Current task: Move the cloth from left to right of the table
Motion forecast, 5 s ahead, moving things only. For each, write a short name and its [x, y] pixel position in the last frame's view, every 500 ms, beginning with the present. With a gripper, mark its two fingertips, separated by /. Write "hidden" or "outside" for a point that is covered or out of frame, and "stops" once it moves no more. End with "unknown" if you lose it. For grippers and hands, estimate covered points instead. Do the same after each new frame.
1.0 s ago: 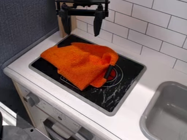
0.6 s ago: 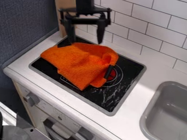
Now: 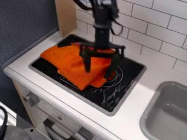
orange cloth: [82, 63] [82, 63] [82, 63] [83, 64] [84, 63] [93, 63] [106, 64] [116, 66] [111, 70] [104, 73] [100, 74]
black robot gripper: [88, 72]/[112, 74] [93, 78]/[117, 80] [97, 83]/[119, 87] [100, 85]/[114, 88] [106, 83]/[111, 83] [122, 75]/[127, 75] [143, 67]/[148, 66] [157, 61]/[161, 59] [136, 59]/[140, 58] [109, 65]/[113, 64] [94, 63]/[104, 61]

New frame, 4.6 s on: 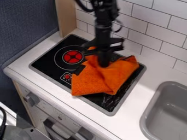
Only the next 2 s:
orange cloth: [102, 73] [100, 74] [96, 69] [88, 61] [77, 68]
black robot gripper: [102, 67]/[106, 67] [92, 62]/[103, 60] [85, 50]/[103, 48] [77, 38]/[102, 36] [61, 48]/[86, 45]

